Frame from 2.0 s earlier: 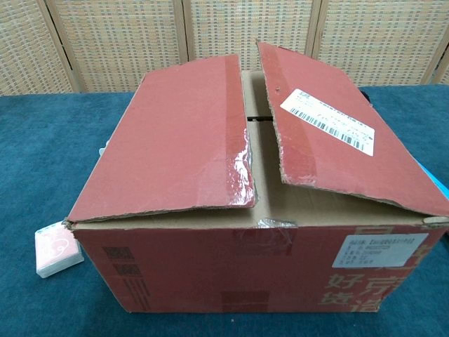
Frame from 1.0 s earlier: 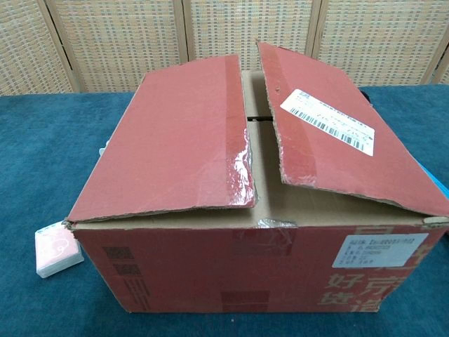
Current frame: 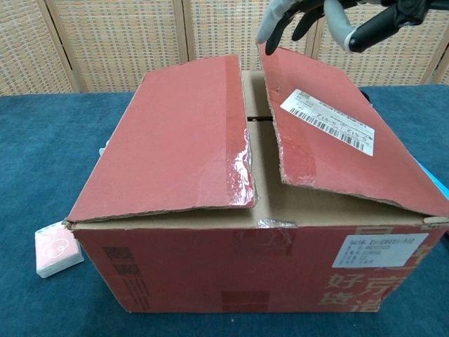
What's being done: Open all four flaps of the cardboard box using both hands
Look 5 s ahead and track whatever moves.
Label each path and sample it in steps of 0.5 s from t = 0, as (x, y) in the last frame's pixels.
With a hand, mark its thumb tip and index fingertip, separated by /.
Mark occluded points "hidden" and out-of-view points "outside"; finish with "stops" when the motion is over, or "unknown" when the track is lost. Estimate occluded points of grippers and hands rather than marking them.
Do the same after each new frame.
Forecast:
red cardboard box: (254, 181) (254, 181) (254, 181) (254, 181) (254, 181) (259, 177) (267, 171) (269, 171) (260, 179) (254, 184) (254, 184)
right robot hand: (330, 2)/(260, 41) (311, 27)/(248, 66) (295, 34)/(234, 74) (290, 41)/(237, 85) (300, 21)/(247, 69) (330, 5)/(275, 29) outside outside outside outside outside

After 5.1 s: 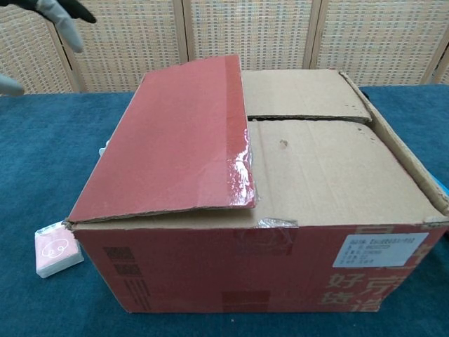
red cardboard box: (254, 184) (254, 184) (254, 184) (254, 184) (254, 184) (253, 183) (251, 181) (241, 175) (228, 172) (234, 183) (243, 188)
left robot hand: (22, 91)/(79, 51) (139, 94)/(191, 65) (227, 95)/(256, 88) (285, 94)/(284, 111) (275, 114)/(258, 128) (254, 86)/(234, 103) (212, 28)/(198, 55) (133, 0)/(131, 19) (44, 0)/(51, 9) (3, 6)/(18, 23) (42, 42)/(80, 29)

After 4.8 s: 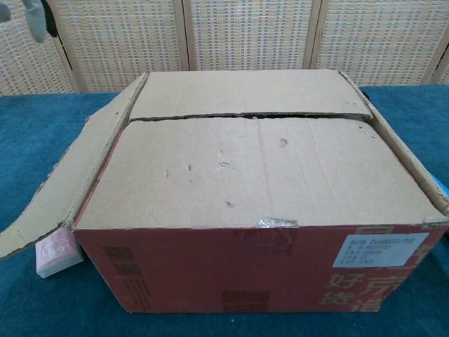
red cardboard box: (243, 188) (243, 188) (243, 188) (243, 188) (243, 187) (242, 184) (243, 167) (243, 167) (243, 168) (243, 171) (242, 181)
left robot hand: (8, 15)/(40, 40) (93, 82)/(139, 13) (133, 108)/(179, 34) (154, 124)/(196, 50) (159, 118)/(194, 46) (154, 72)/(181, 0) (156, 21)/(175, 0) outside (174, 4)/(194, 0) (177, 12)/(196, 2) (170, 8)/(176, 10)

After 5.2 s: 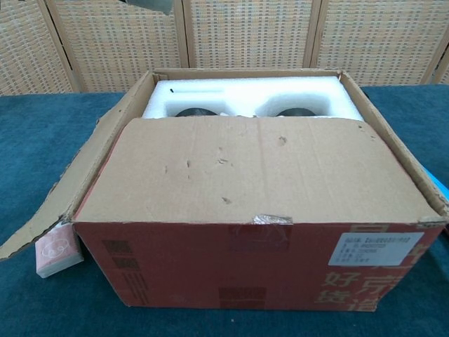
red cardboard box: (242, 185) (242, 185) (242, 185) (242, 185) (243, 185) (246, 184) (242, 171) (236, 156) (235, 172) (237, 204) (244, 202)
left robot hand: (167, 7)/(168, 13) (162, 53)/(166, 77) (162, 91)/(168, 105) (171, 111)/(176, 122) (162, 71)/(175, 105) (143, 15)/(177, 73) (100, 0)/(146, 42) (67, 0)/(98, 10) (11, 0)/(48, 46) (0, 14)/(34, 56) (0, 17)/(53, 73)

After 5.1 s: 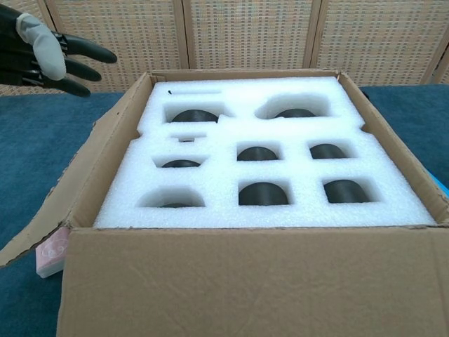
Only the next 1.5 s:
left robot hand: (0, 18)/(57, 77) (0, 28)/(25, 59) outside outside

